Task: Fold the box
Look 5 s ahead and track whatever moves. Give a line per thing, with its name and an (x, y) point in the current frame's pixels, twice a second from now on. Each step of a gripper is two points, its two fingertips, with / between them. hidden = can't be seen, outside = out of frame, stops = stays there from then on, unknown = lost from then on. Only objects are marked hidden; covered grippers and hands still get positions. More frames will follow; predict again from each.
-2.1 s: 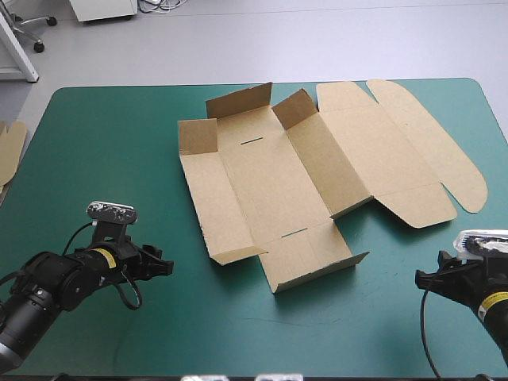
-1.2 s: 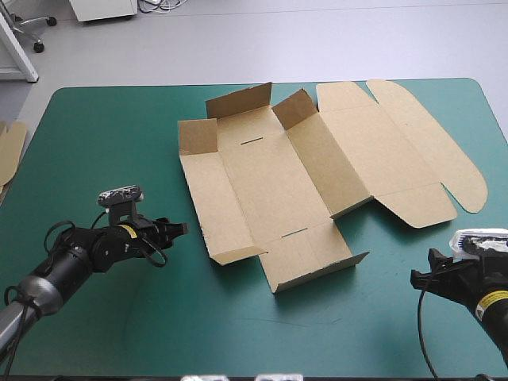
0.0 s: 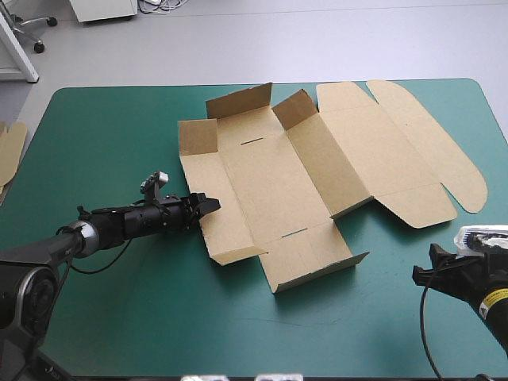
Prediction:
brown cardboard box: (322, 173) (325, 172) (301, 192) (277, 211) (253, 231) (254, 240) (264, 249) (261, 245) (255, 237) stops
left gripper: (220, 205)/(207, 221) (222, 198)/(219, 203) (219, 170)/(216, 173) (215, 142)/(212, 143) (211, 114)/(209, 113) (224, 119)/(221, 116) (244, 136)/(245, 131) (247, 137)/(248, 132) (244, 133)/(245, 128) (246, 133)/(248, 128) (249, 134)/(252, 129)
right gripper: (429, 250)/(434, 244) (430, 250)/(435, 244) (430, 249)/(434, 244) (429, 248)/(434, 243) (429, 247)/(433, 242) (470, 224)/(475, 218) (466, 187)/(471, 182) (452, 171)/(457, 166) (437, 162)/(440, 157) (404, 144)/(407, 140) (367, 124)/(370, 120)

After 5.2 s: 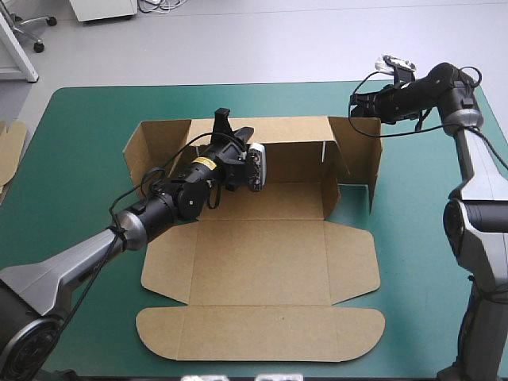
left gripper: (251, 135)/(253, 129) (251, 135)/(253, 129) (253, 136)/(254, 130) (252, 134)/(254, 128) (249, 139)/(251, 134) (252, 144)/(254, 138) stops
right gripper: (352, 115)/(354, 112) (350, 121)/(352, 118) (350, 132)/(352, 128) (346, 140)/(349, 136) (345, 154)/(346, 150) (342, 160)/(344, 156) (339, 170)/(340, 166) (338, 180)/(338, 175) (339, 182)/(345, 175) (334, 184)/(350, 171) (333, 183)/(352, 167)

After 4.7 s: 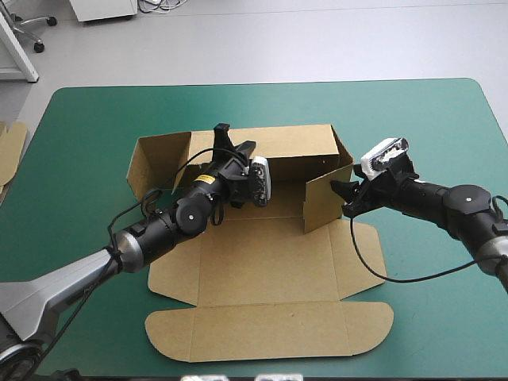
brown cardboard box: (259, 244) (259, 243) (260, 242) (260, 241) (260, 241) (265, 242) (268, 241) (268, 240) (268, 240) (270, 240) (275, 242)
left gripper: (252, 148)/(255, 142) (253, 147)/(255, 142) (254, 146)/(256, 141) (255, 145)/(256, 141) (255, 146)/(257, 141) (259, 146)/(260, 141) (261, 143)/(263, 138) (262, 140)/(264, 136) (262, 140)/(264, 135) (262, 140)/(264, 135) (264, 147)/(267, 136)
right gripper: (331, 184)/(351, 168) (332, 183)/(352, 166) (327, 185)/(351, 169) (325, 184)/(349, 169) (320, 181)/(343, 165) (317, 182)/(340, 166) (319, 167)/(341, 155) (319, 164)/(341, 152) (320, 167)/(341, 156) (325, 168)/(341, 159) (332, 163)/(337, 160)

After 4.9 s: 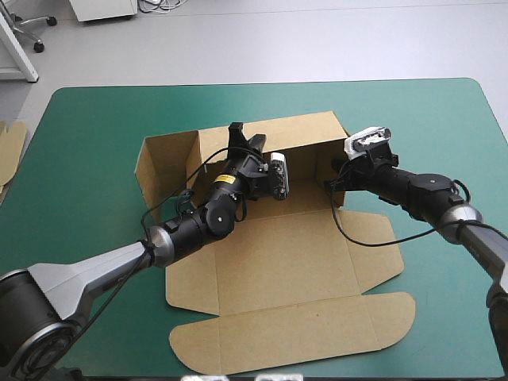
brown cardboard box: (273, 240) (279, 246) (282, 245) (283, 245) (283, 245) (283, 246) (297, 245) (314, 242) (323, 244) (325, 237) (314, 234)
left gripper: (263, 140)/(264, 135) (269, 168)/(274, 140) (245, 129)/(244, 109) (216, 102)/(209, 88) (155, 151)/(149, 142) (94, 200)/(88, 196) (73, 220)/(67, 218) (92, 207)/(86, 205) (109, 180)/(103, 179) (115, 164)/(109, 162) (114, 164)/(109, 162)
right gripper: (332, 164)/(337, 160) (331, 163)/(336, 160) (334, 161)/(338, 158) (336, 161)/(341, 158) (336, 165)/(341, 162) (336, 169)/(341, 166) (351, 166)/(355, 163) (368, 153)/(373, 150) (378, 148)/(383, 146) (384, 146)/(389, 143) (374, 151)/(379, 149)

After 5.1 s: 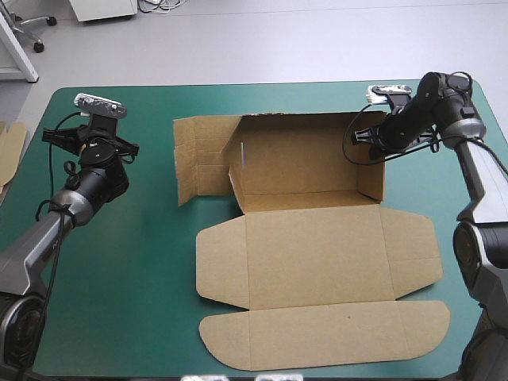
brown cardboard box: (310, 235) (310, 216) (310, 215) (310, 215) (310, 215) (310, 215) (315, 210) (323, 201) (336, 183) (351, 159) (346, 182)
left gripper: (114, 164)/(109, 162) (114, 164)/(109, 162) (113, 163)/(107, 162) (110, 158)/(104, 157) (109, 156)/(103, 155) (111, 156)/(105, 154) (118, 152)/(113, 150) (128, 145)/(123, 143) (139, 140)/(136, 137) (151, 136)/(149, 131) (179, 136)/(178, 132)
right gripper: (369, 153)/(374, 152) (354, 131)/(366, 128) (378, 114)/(390, 115) (357, 137)/(371, 134) (352, 138)/(374, 133) (352, 143)/(371, 139) (362, 137)/(374, 134) (378, 125)/(385, 123) (410, 104)/(415, 102) (452, 75)/(459, 73) (450, 93)/(456, 91)

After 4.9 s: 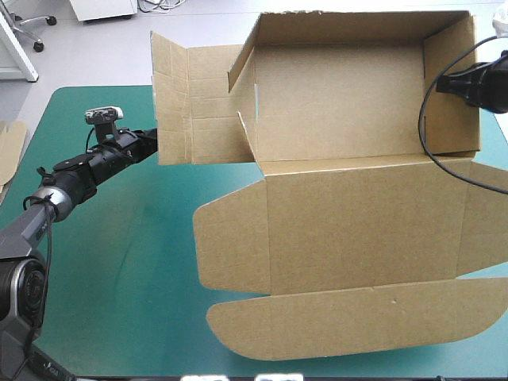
brown cardboard box: (348, 181) (337, 185) (327, 189) (320, 191) (325, 195) (330, 191) (330, 191) (331, 191) (334, 191) (326, 189) (312, 194)
left gripper: (176, 135)/(175, 131) (193, 139)/(191, 135) (209, 144)/(208, 140) (220, 138)/(219, 134) (220, 123)/(219, 119) (230, 110)/(230, 106) (237, 105)/(236, 100) (244, 103)/(244, 98) (254, 111)/(254, 106) (246, 108)/(246, 102) (239, 111)/(239, 106)
right gripper: (454, 92)/(460, 90) (430, 98)/(436, 96) (407, 103)/(412, 102) (391, 107)/(397, 106) (393, 108)/(398, 107) (395, 106)/(400, 104) (395, 106)/(400, 104) (395, 106)/(400, 104) (395, 106)/(401, 105) (392, 105)/(397, 103) (377, 109)/(382, 108)

